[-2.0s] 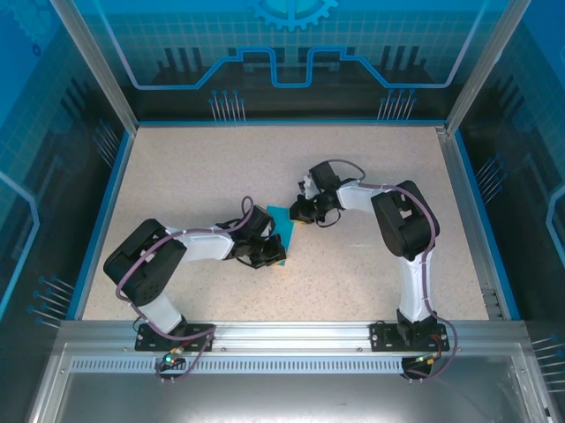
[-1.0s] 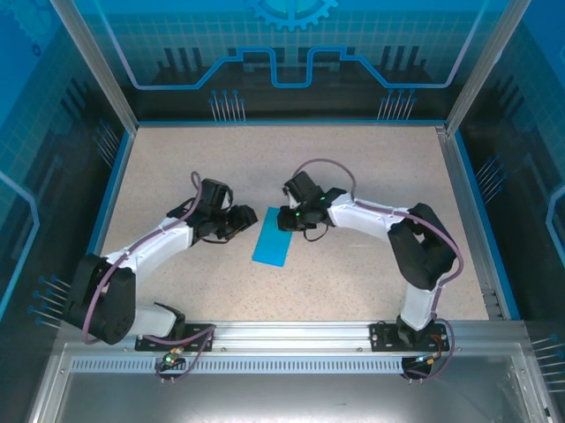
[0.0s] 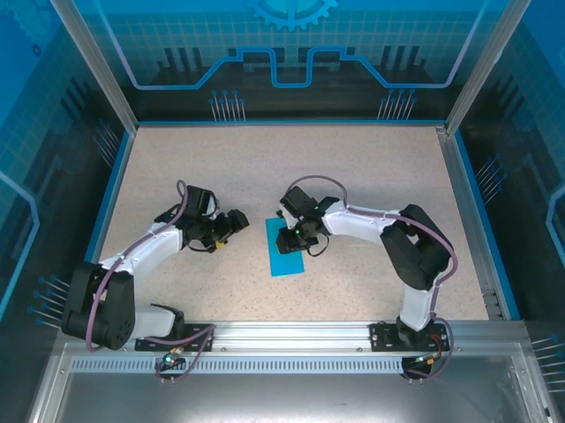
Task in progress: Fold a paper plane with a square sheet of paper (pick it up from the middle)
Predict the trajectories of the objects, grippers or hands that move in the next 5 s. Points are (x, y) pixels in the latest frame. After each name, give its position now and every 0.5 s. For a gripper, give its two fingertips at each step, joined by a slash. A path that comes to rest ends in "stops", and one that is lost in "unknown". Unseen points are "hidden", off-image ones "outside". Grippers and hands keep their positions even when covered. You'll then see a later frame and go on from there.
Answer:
robot's left gripper: (226, 240)/(246, 226) (256, 255)/(272, 244) (264, 270)/(276, 261) (268, 274)/(280, 266) (269, 274)/(282, 265) (268, 274)/(282, 265) (270, 273)/(284, 264) (274, 270)/(283, 264) (280, 259)/(289, 254) (284, 257)/(289, 254) (285, 256)/(286, 255)
robot's right gripper: (282, 250)/(288, 249) (294, 253)/(300, 254) (290, 249)/(295, 250) (293, 252)/(297, 253) (293, 252)/(297, 253) (292, 248)/(296, 249) (291, 247)/(296, 249) (293, 253)/(295, 254) (293, 253)/(295, 254) (299, 248)/(305, 250) (290, 250)/(295, 252)

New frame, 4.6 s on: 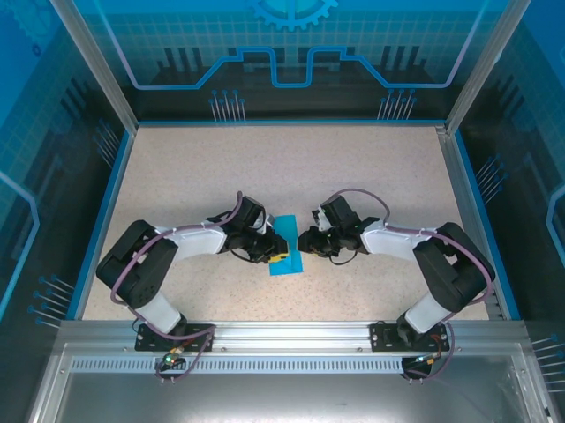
robot's right gripper: (298, 248)/(304, 250) (289, 251)/(295, 252) (289, 252)/(291, 252) (292, 250)/(293, 251) (294, 249)/(295, 249) (296, 249)/(297, 249) stops

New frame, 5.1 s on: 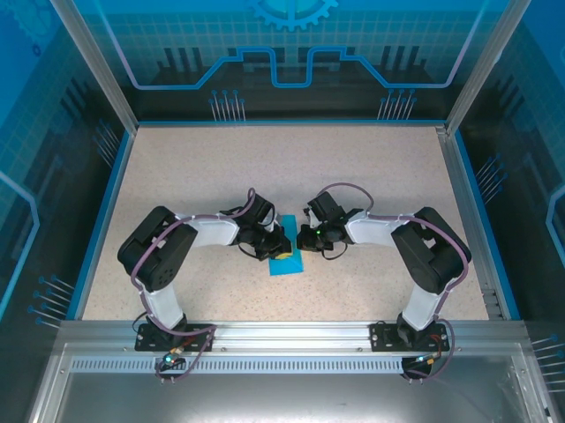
robot's right gripper: (299, 246)/(300, 246) (298, 247)/(299, 247) (298, 246)/(301, 246) (298, 244)/(300, 244) (297, 247)/(299, 247) (297, 247)/(299, 247) (297, 247)/(298, 247) (290, 246)/(292, 246) (290, 264)/(291, 264) (295, 268)/(297, 268) (300, 270)/(301, 270)

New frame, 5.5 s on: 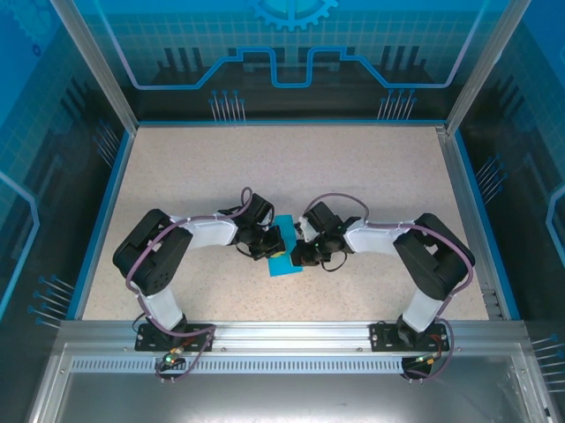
robot's left gripper: (282, 252)/(282, 252) (282, 252)/(284, 252) (295, 251)/(297, 250) (294, 259)/(295, 259) (292, 260)/(293, 260) (291, 260)/(292, 259) (282, 252)/(283, 251) (271, 248)/(271, 247) (270, 242)/(272, 241) (288, 250)/(288, 250) (294, 259)/(294, 259)
robot's right gripper: (293, 263)/(294, 263) (302, 267)/(303, 267) stops

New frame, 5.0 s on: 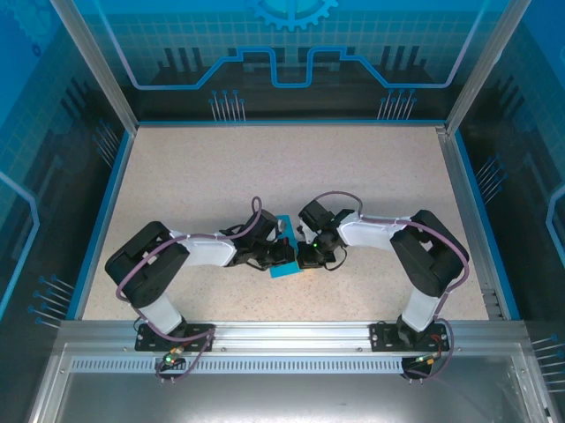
robot's left gripper: (294, 259)/(294, 259) (292, 262)/(292, 262) (283, 254)/(283, 254) (270, 248)/(270, 248) (266, 240)/(267, 240) (279, 250)/(279, 250) (281, 248)/(281, 248) (278, 250)/(278, 250) (278, 250)/(278, 250) (275, 249)/(281, 247) (269, 250)/(279, 245)
robot's right gripper: (303, 269)/(304, 269) (304, 270)/(305, 270) (304, 270)/(305, 270) (304, 270)/(305, 270) (304, 270)/(305, 270) (301, 265)/(302, 265) (291, 258)/(292, 258) (288, 261)/(289, 261) (300, 267)/(301, 266) (305, 263)/(308, 263) (294, 246)/(303, 246)

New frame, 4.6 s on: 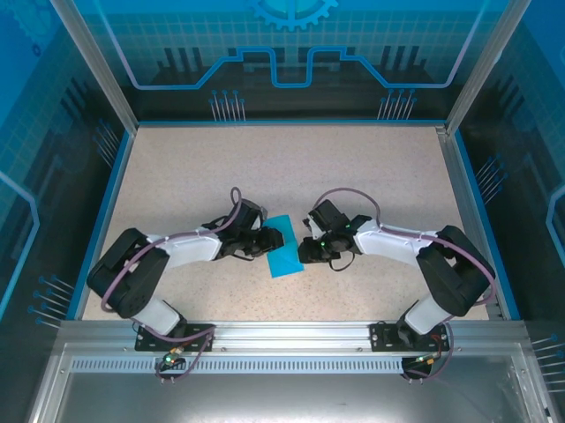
blue folded paper: (282, 246) (282, 246) (282, 246) (282, 246) (282, 246) (273, 234) (257, 213) (248, 198) (262, 208) (274, 217) (277, 221)
robot's left gripper: (274, 247)/(282, 244) (269, 252)/(279, 247) (271, 254)/(281, 248) (272, 254)/(282, 249) (278, 250)/(283, 247) (281, 242)/(282, 242) (266, 210)/(266, 210) (258, 211)/(258, 211) (269, 224)/(274, 227) (281, 221)/(302, 227) (227, 226)/(255, 216)
robot's right gripper: (301, 258)/(307, 258) (295, 245)/(303, 246) (297, 244)/(302, 244) (298, 245)/(302, 245) (299, 242)/(304, 243) (309, 227)/(330, 230) (335, 221)/(363, 228) (345, 224)/(374, 233) (356, 224)/(384, 236) (356, 227)/(384, 238) (305, 213)/(333, 218)

